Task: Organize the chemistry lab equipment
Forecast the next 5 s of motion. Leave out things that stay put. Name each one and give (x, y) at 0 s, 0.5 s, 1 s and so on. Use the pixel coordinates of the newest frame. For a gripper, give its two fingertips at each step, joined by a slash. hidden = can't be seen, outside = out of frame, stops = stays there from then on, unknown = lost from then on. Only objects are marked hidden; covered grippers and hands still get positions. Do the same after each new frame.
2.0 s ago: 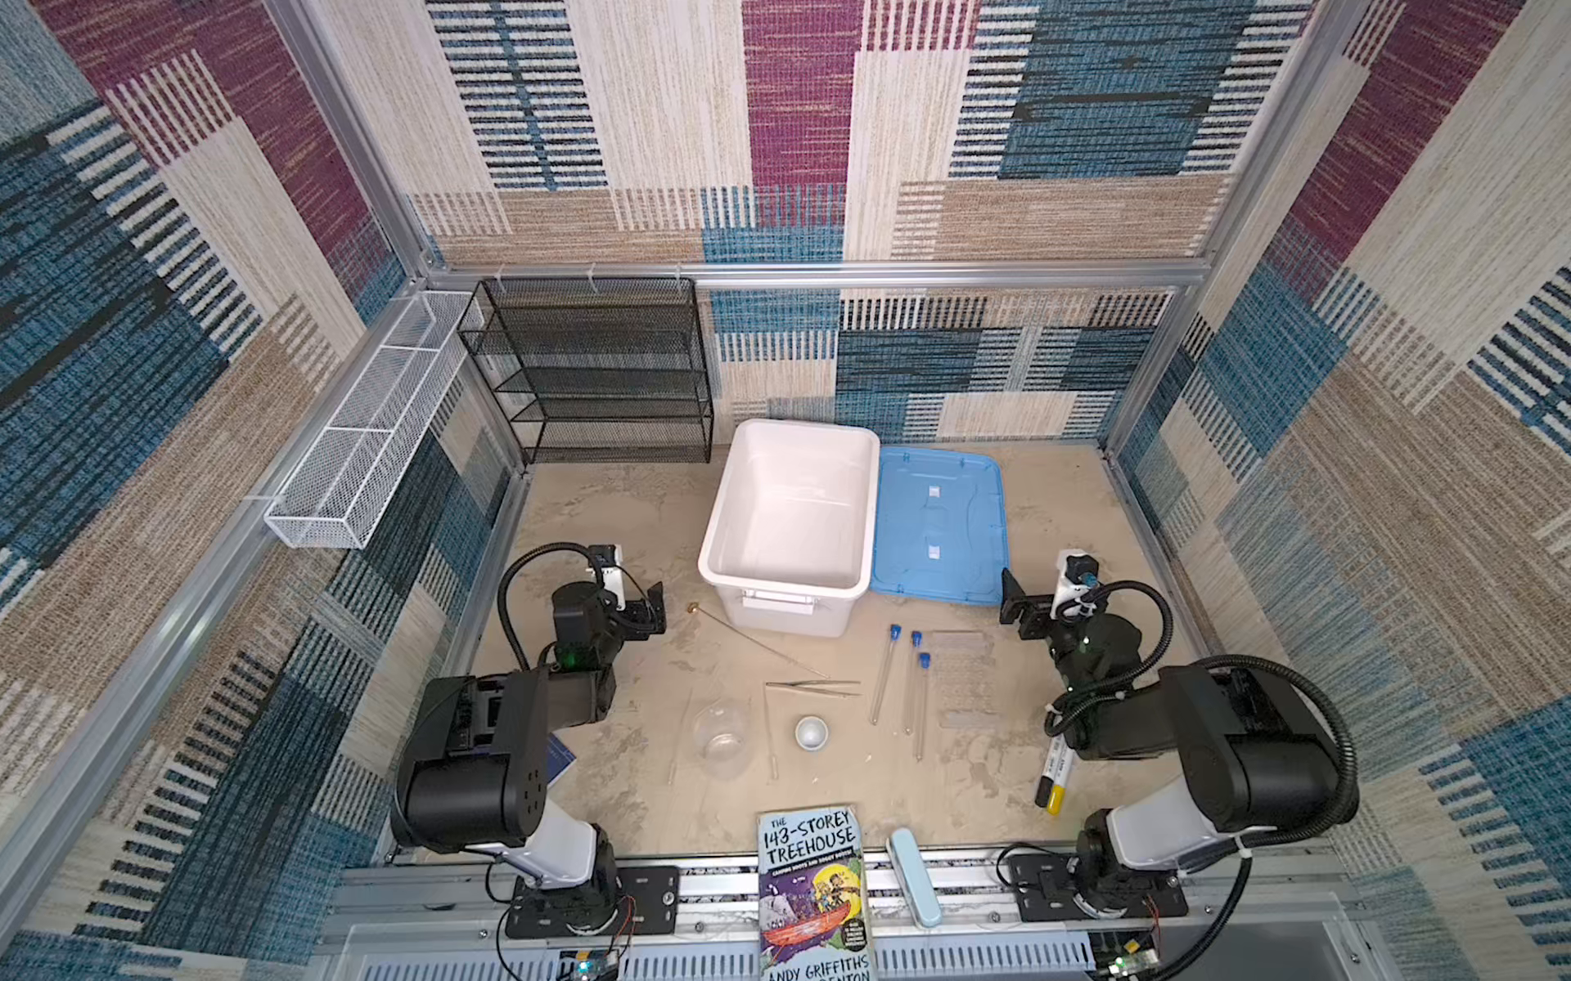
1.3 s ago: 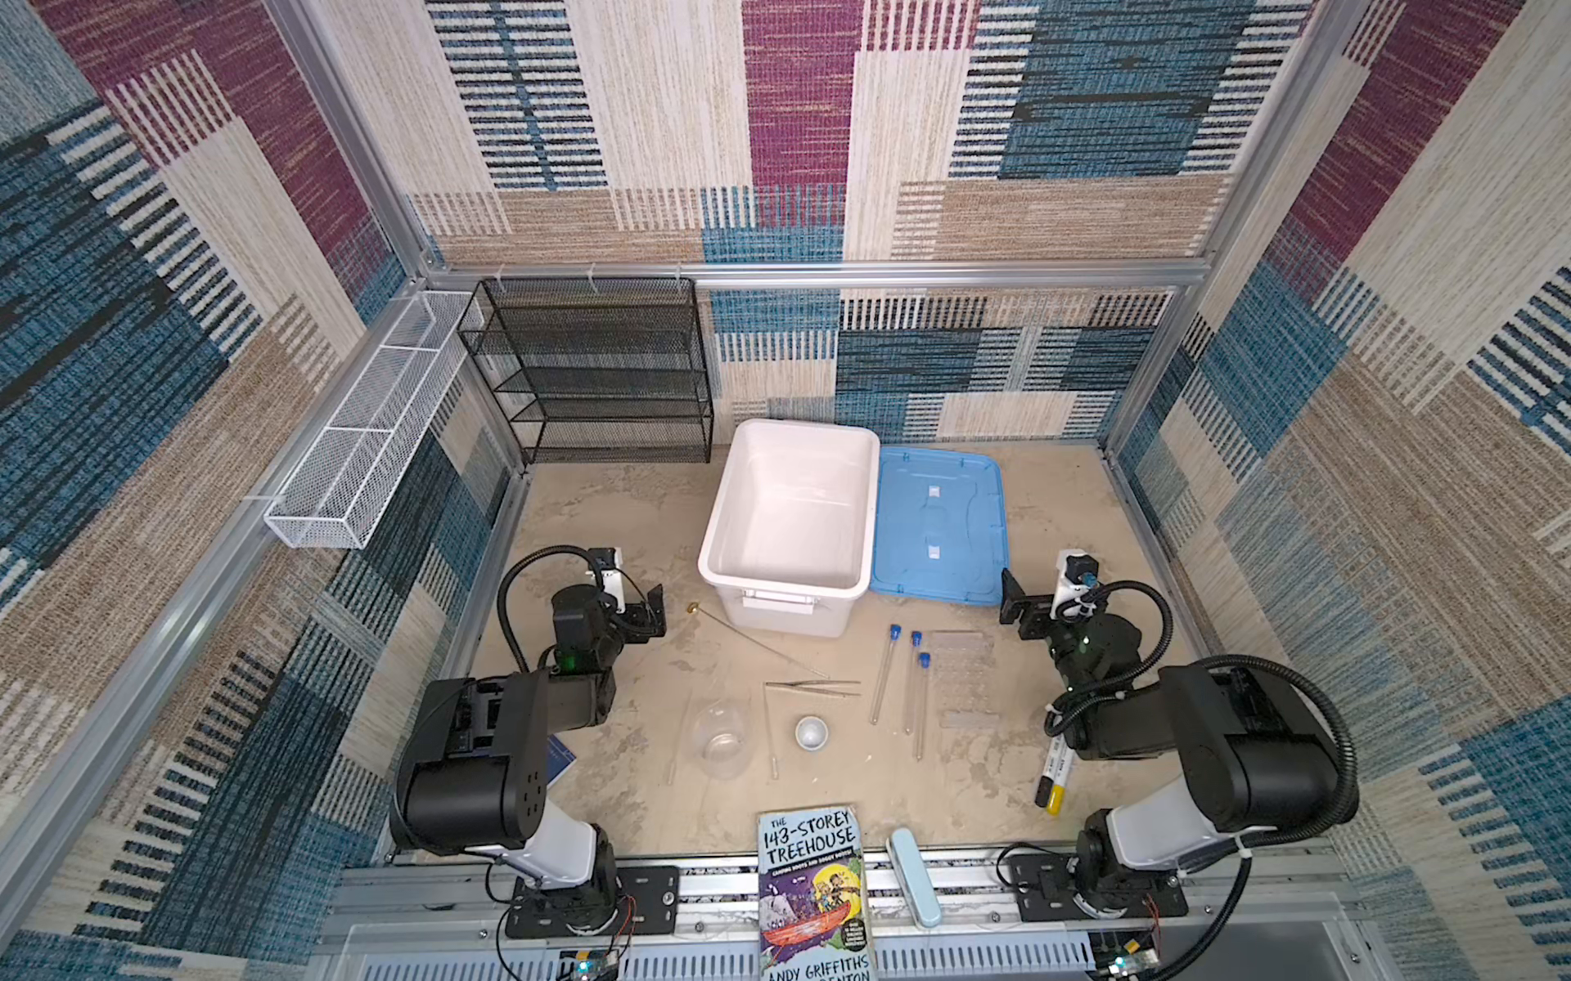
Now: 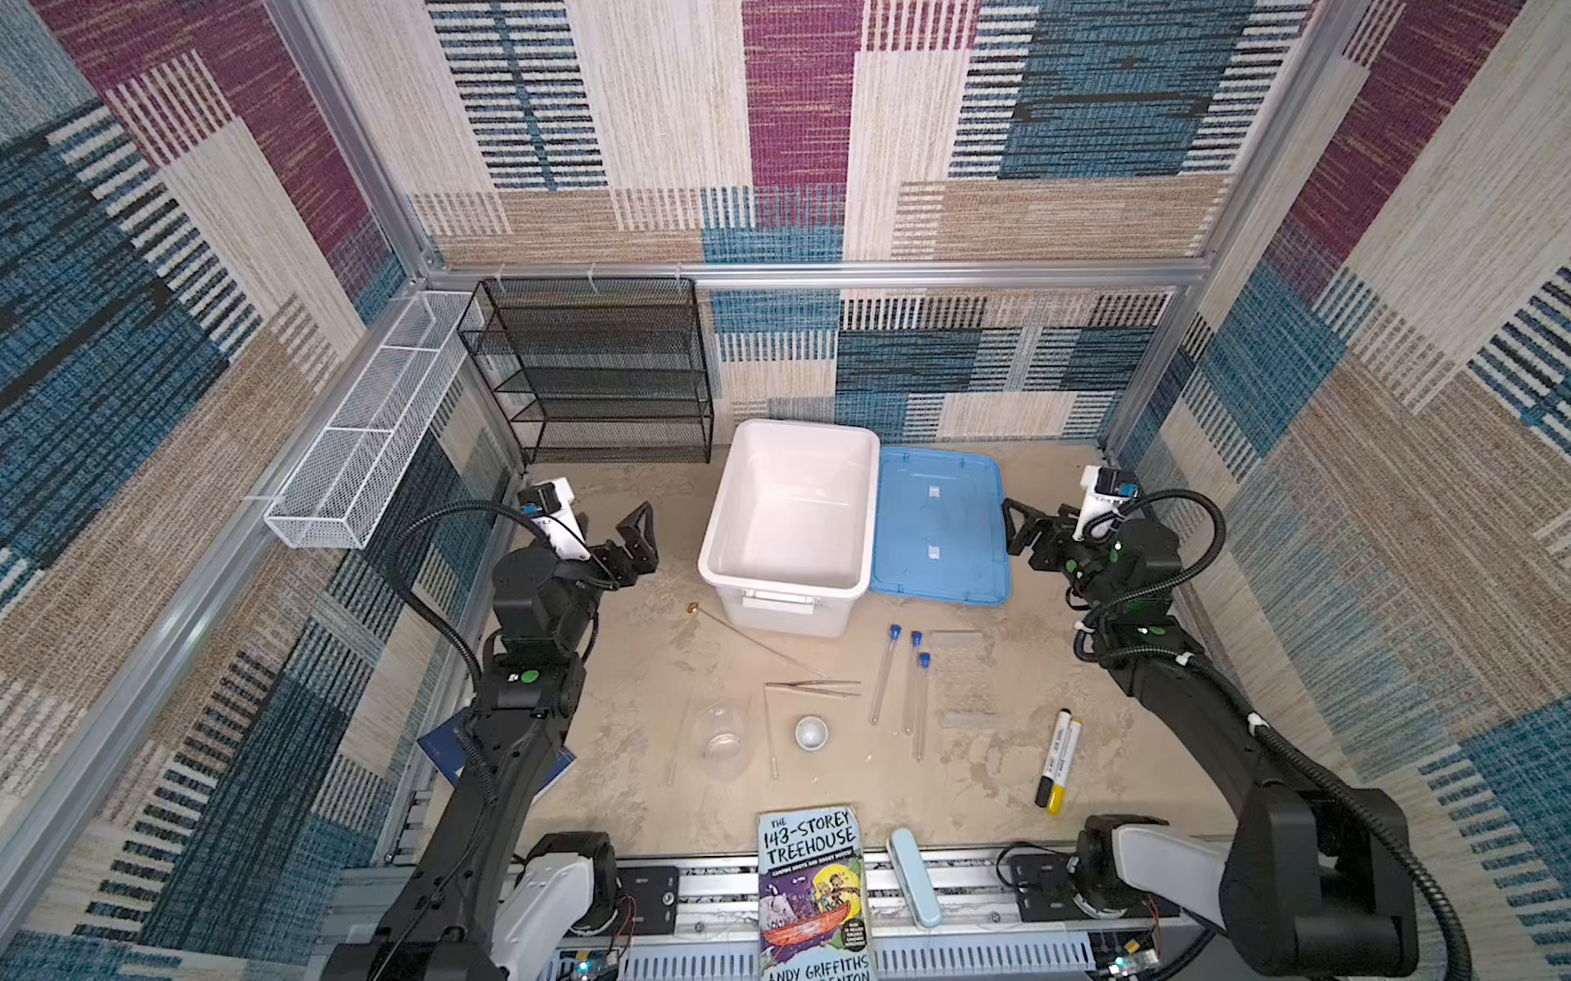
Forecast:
blue-capped test tube: (884, 674) (884, 674) (884, 674) (884, 674) (884, 674) (884, 674) hidden hidden (901, 630) stops
robot's left gripper: (588, 517)/(649, 506) (770, 559)/(819, 572) (857, 664)/(889, 679) (882, 674)/(902, 684) (881, 677)/(897, 686) (879, 683)/(893, 690) (879, 681)/(887, 686) (889, 661)/(897, 665) stops
robot's right gripper: (1005, 503)/(1058, 509) (960, 549)/(1001, 553) (962, 588)/(994, 593) (950, 613)/(977, 616) (954, 613)/(979, 616) (955, 613)/(980, 617) (955, 614)/(980, 617) (950, 587)/(981, 592) (914, 585)/(938, 587) (906, 601)/(917, 602) (907, 601)/(914, 602)

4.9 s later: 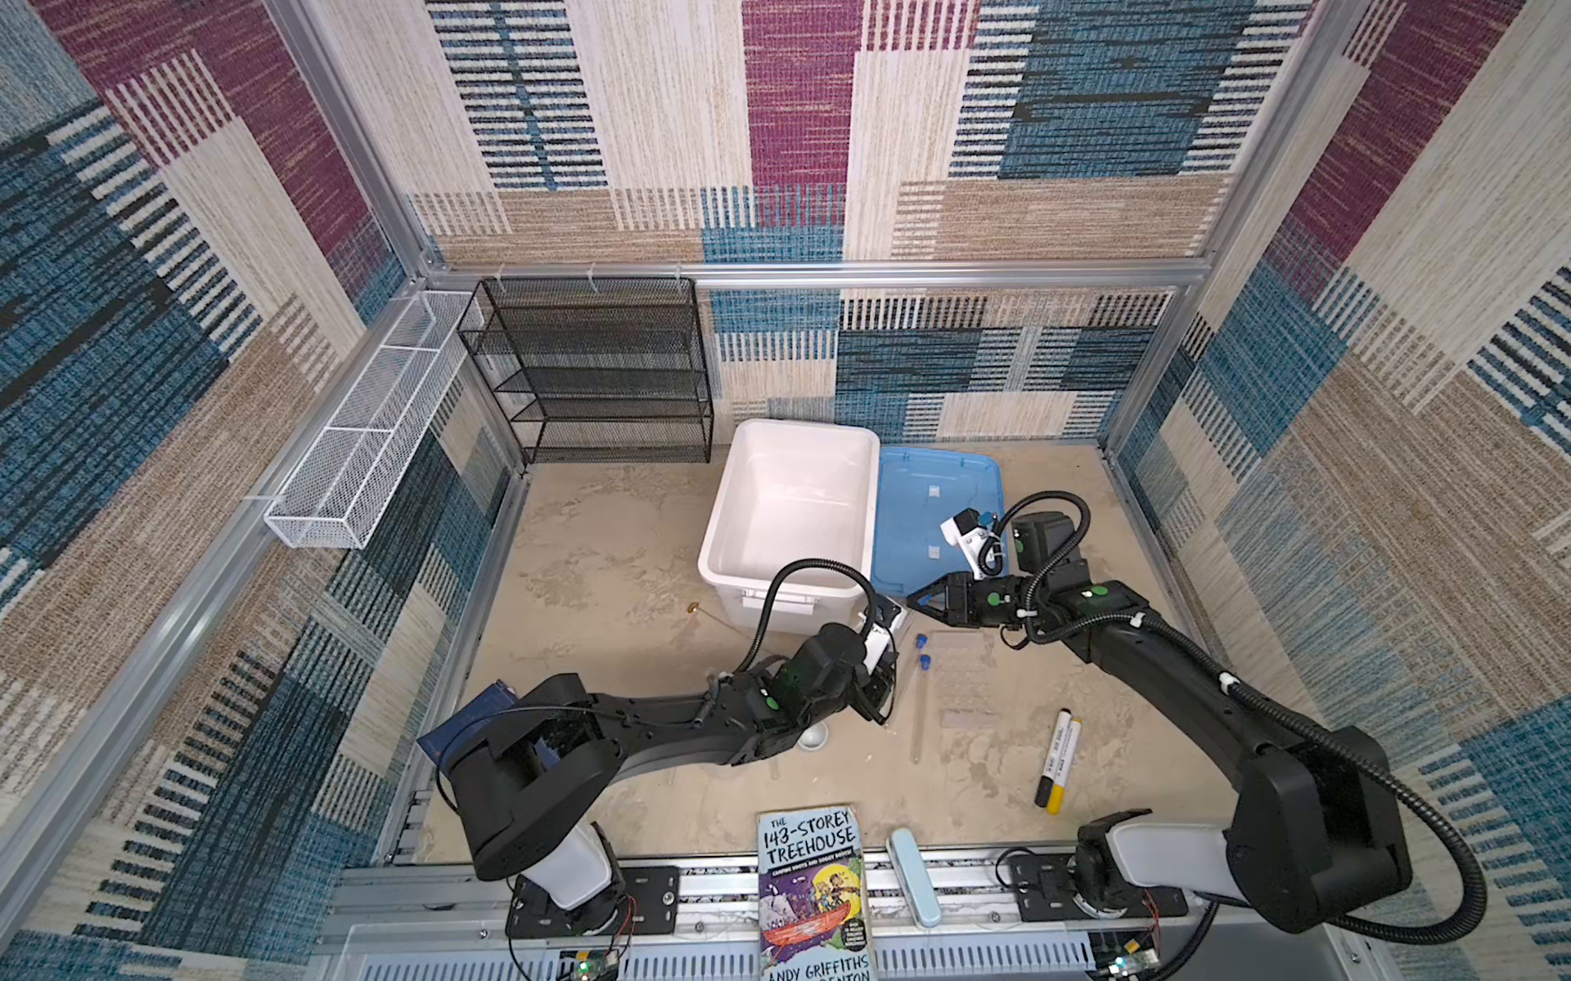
blue-capped test tube: (896, 628) (923, 630) (974, 624) (982, 628) (977, 633) (979, 633) (979, 635) (977, 638) (977, 635) stops
robot's left gripper: (889, 650)/(896, 656) (880, 614)/(934, 650) (888, 619)/(947, 648) (891, 637)/(950, 660) (893, 645)/(950, 668) (895, 644)/(952, 666) (895, 645)/(953, 667) (895, 647)/(952, 669) (891, 653)/(948, 674) (876, 650)/(930, 672) (865, 661)/(921, 696)
robot's right gripper: (907, 601)/(914, 602) (938, 591)/(946, 590) (1001, 574)/(1013, 574) (1005, 584)/(1017, 584) (1000, 589)/(1013, 589) (1003, 589)/(1016, 590) (1003, 594)/(1016, 595) (994, 599)/(1007, 600) (987, 594)/(1003, 593) (968, 580)/(1037, 584) (959, 559)/(1023, 560)

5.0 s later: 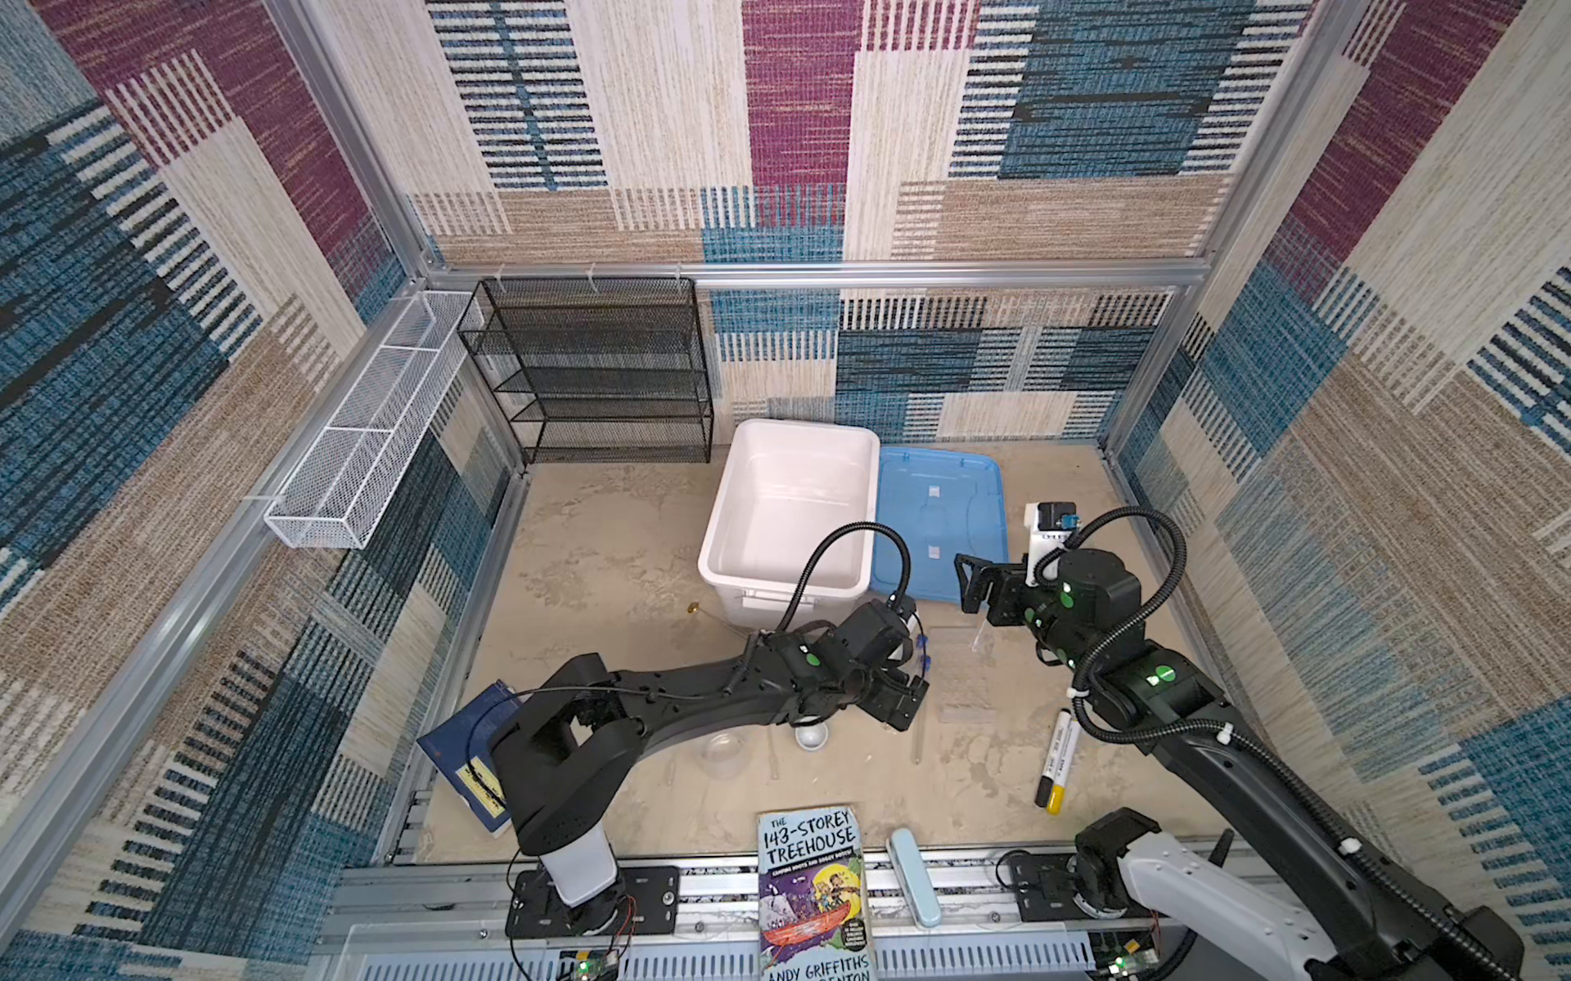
blue-capped test tube: (903, 684) (903, 684) (903, 684) (903, 684) hidden hidden (907, 621) (903, 619) (901, 618) (901, 618) (935, 620)
robot's left gripper: (865, 660)/(921, 695) (886, 681)/(918, 702) (890, 684)/(907, 697) (890, 684)/(901, 692) (886, 684)/(894, 690) (894, 663)/(902, 667) (893, 645)/(901, 651) (896, 637)/(905, 643) (896, 638)/(904, 644) (899, 640)/(910, 648) (902, 607)/(959, 647)
robot's right gripper: (959, 558)/(1023, 559) (968, 570)/(1025, 570) (969, 573)/(1027, 575) (971, 573)/(1030, 576) (971, 576)/(1030, 579) (976, 552)/(1030, 556) (950, 556)/(977, 560) (913, 581)/(928, 582) (914, 582)/(923, 582) (915, 585)/(921, 586) (950, 589)/(959, 587)

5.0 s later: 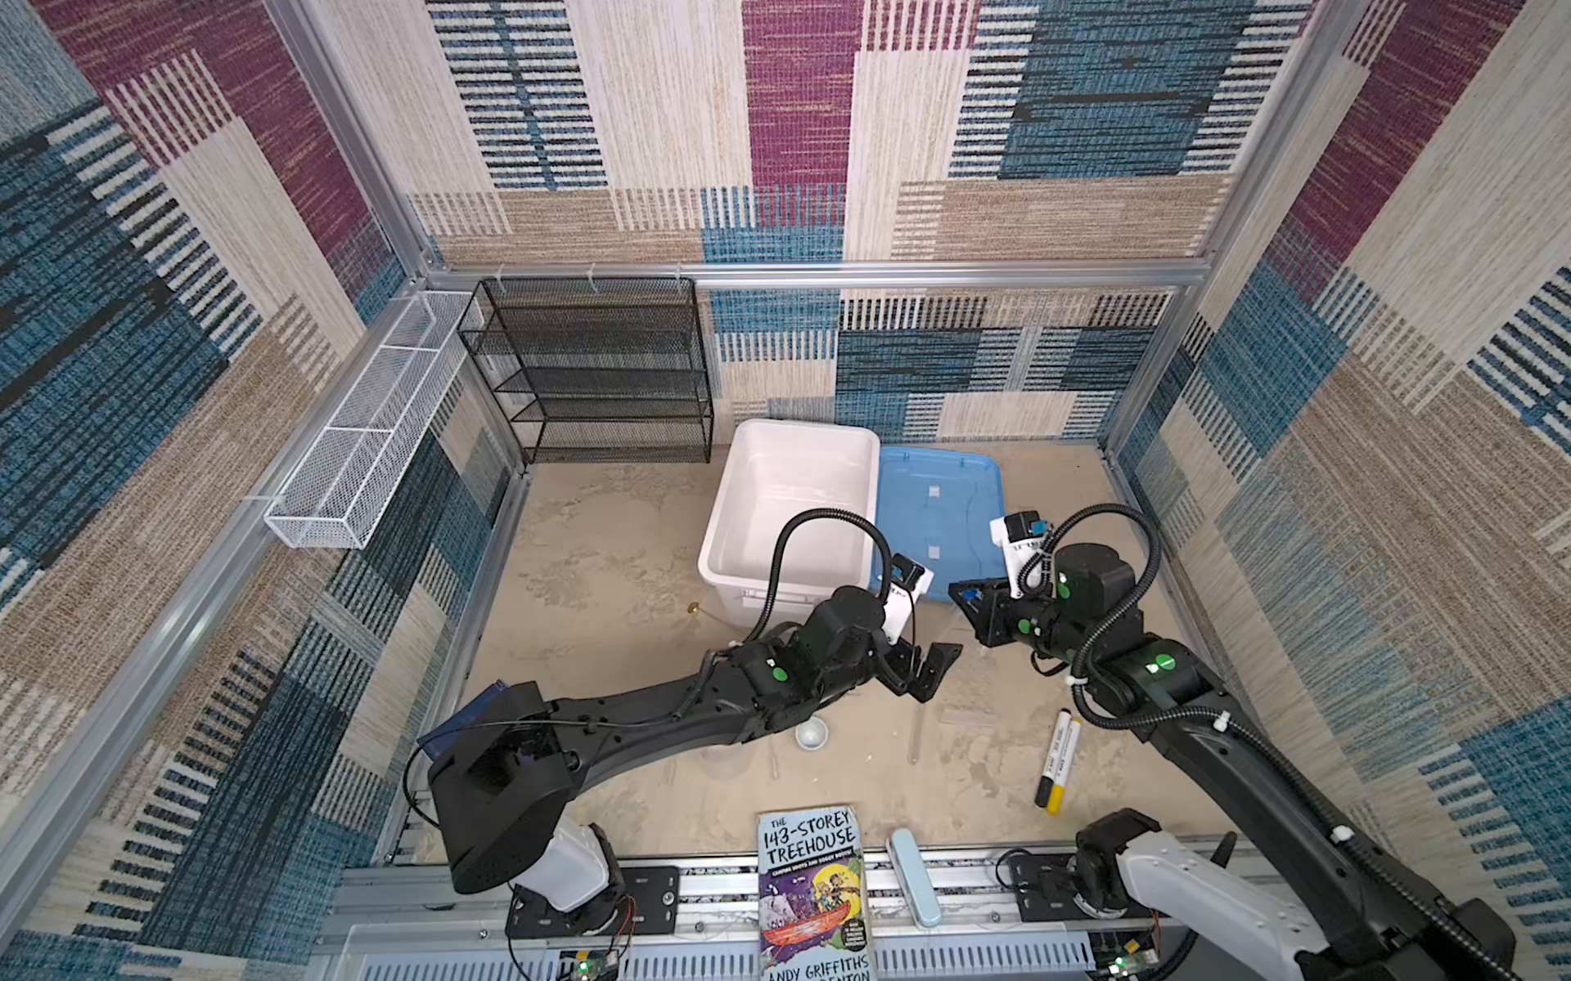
blue-capped test tube: (935, 620) (975, 636) (993, 647) stops
robot's left gripper: (902, 607)/(959, 647) (909, 609)/(964, 648) (904, 615)/(958, 652) (907, 621)/(960, 657) (906, 623)/(959, 659) (903, 624)/(956, 658) (902, 624)/(955, 658) (885, 627)/(941, 659) (896, 671)/(939, 699) (898, 702)/(924, 721) (896, 713)/(919, 731)
robot's right gripper: (950, 589)/(959, 587) (991, 600)/(1003, 600) (1021, 610)/(1034, 612) (1023, 617)/(1036, 619) (1013, 621)/(1026, 623) (994, 612)/(1007, 612) (979, 615)/(1013, 614) (979, 588)/(1047, 597) (976, 594)/(1038, 601) (988, 614)/(1050, 623) (988, 617)/(1051, 626)

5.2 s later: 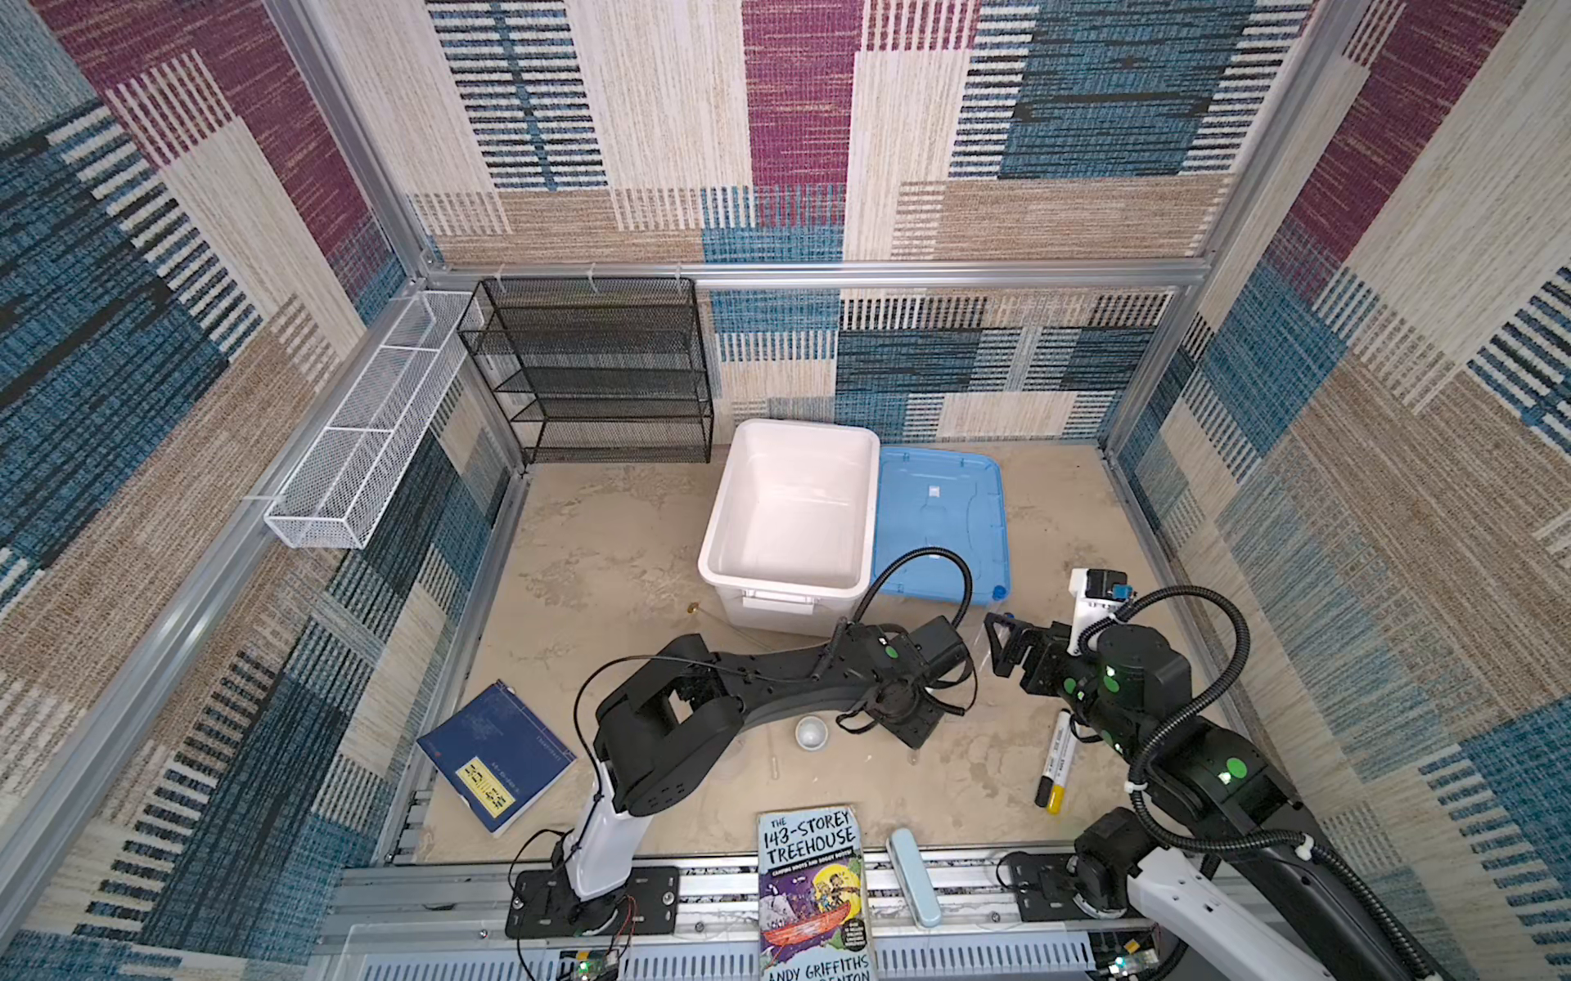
blue-capped test tube: (920, 711) (920, 711) hidden hidden hidden (910, 657) (897, 646) (891, 643) (892, 643) (896, 643) (916, 644)
robot's left gripper: (900, 713)/(925, 732) (894, 725)/(916, 742) (887, 722)/(900, 733) (876, 709)/(884, 715) (873, 702)/(882, 707) (889, 684)/(897, 690) (883, 676)/(890, 683) (878, 669)/(886, 676) (883, 666)/(890, 672) (886, 666)/(897, 675) (877, 646)/(927, 689)
robot's right gripper: (987, 617)/(1050, 627) (987, 618)/(1050, 628) (988, 618)/(1051, 628) (988, 619)/(1051, 628) (975, 620)/(1035, 626) (952, 586)/(1003, 581) (916, 578)/(952, 569) (903, 598)/(924, 594) (905, 609)/(915, 607) (909, 611)/(915, 609) (933, 611)/(941, 608)

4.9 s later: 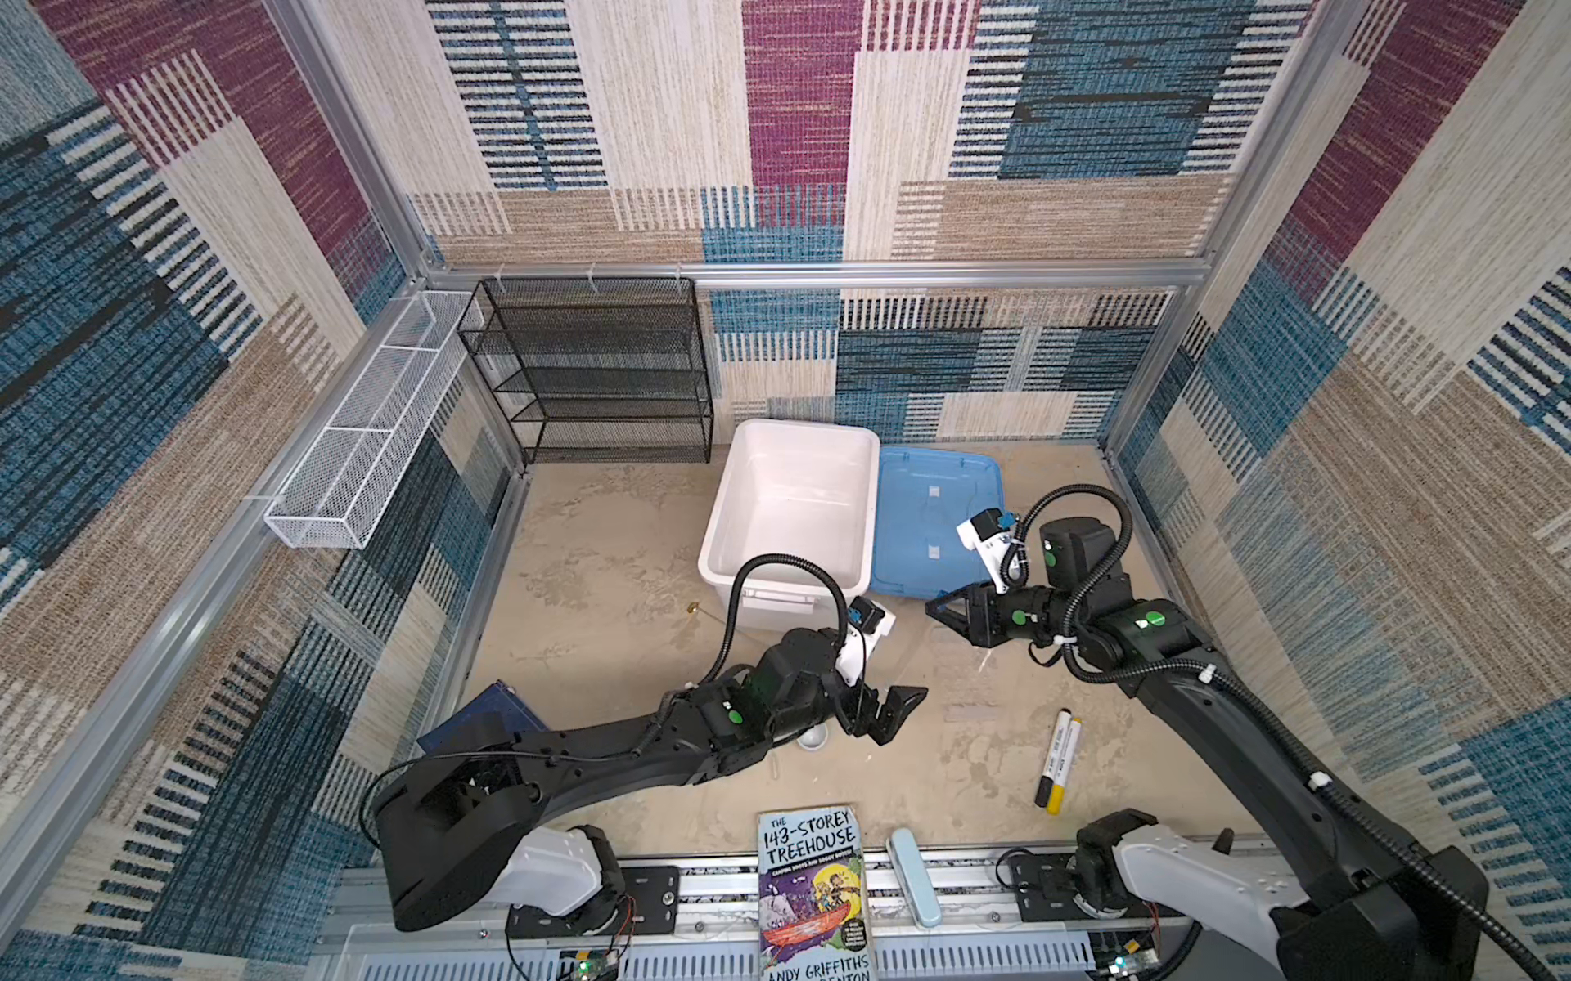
blue-capped test tube: (908, 643) (948, 648) (991, 655) (1010, 663) (1006, 670) stops
robot's left gripper: (874, 646)/(924, 690) (894, 645)/(944, 682) (904, 653)/(953, 687) (903, 656)/(953, 689) (905, 659)/(954, 692) (909, 658)/(958, 692) (910, 660)/(959, 693) (908, 660)/(957, 694) (905, 646)/(956, 681) (847, 548)/(902, 576) (753, 494)/(813, 502)
robot's right gripper: (927, 608)/(934, 606) (951, 621)/(961, 619) (1005, 619)/(1017, 621) (1029, 629)/(1042, 633) (1029, 635)/(1042, 639) (1024, 632)/(1037, 636) (1012, 641)/(1025, 644) (1005, 642)/(1032, 648) (996, 612)/(1066, 636) (994, 529)/(1068, 542) (937, 483)/(1003, 482)

